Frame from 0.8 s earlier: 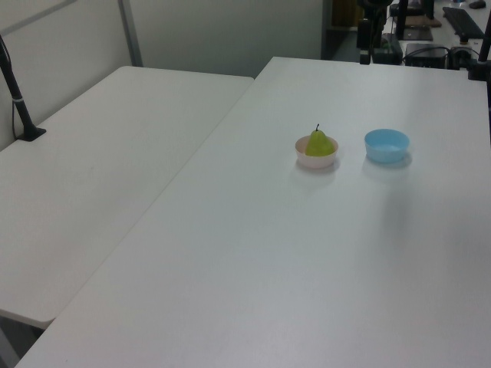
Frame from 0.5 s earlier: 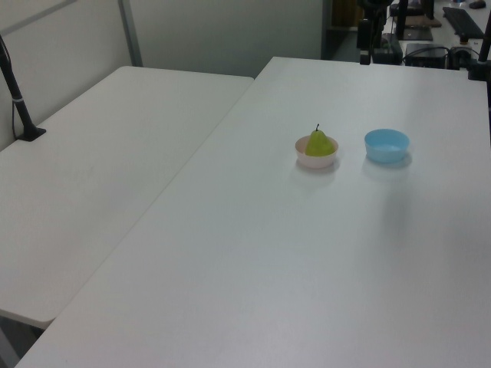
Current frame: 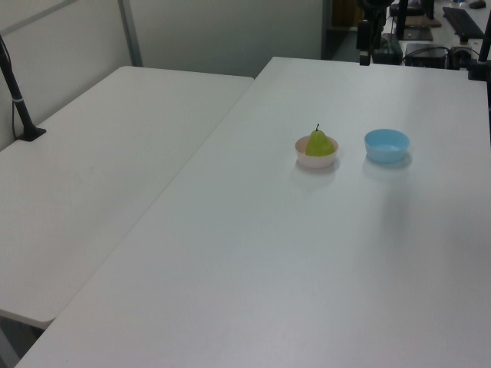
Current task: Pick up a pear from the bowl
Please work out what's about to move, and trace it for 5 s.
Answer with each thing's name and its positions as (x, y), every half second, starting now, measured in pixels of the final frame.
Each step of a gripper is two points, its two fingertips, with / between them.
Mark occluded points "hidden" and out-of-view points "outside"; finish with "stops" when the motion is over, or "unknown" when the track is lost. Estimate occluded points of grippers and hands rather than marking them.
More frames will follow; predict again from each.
green pear: (320, 146) (320, 146) (320, 146) (320, 146) (320, 146) (320, 146) (320, 146) (318, 141) (316, 125) (328, 101) (332, 102)
gripper: (375, 49)/(365, 65) (365, 54)/(358, 70) (341, 76)/(336, 92) (330, 105)/(324, 122) (328, 125)/(322, 141) (326, 134)/(320, 150) (324, 140)/(319, 154) (322, 141)/(319, 153) (320, 119)/(316, 130) (329, 95)/(325, 106) (338, 93)/(333, 103)

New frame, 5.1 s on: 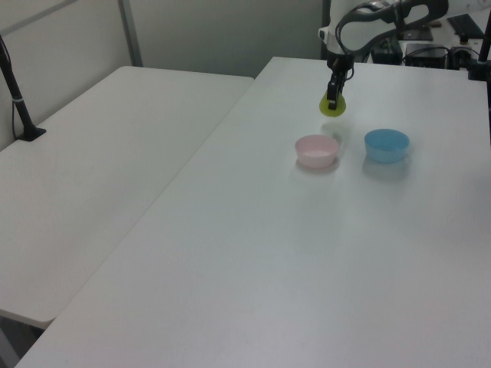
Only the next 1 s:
gripper: (337, 99)/(332, 109) (335, 108)/(329, 118) (335, 88)/(327, 103)

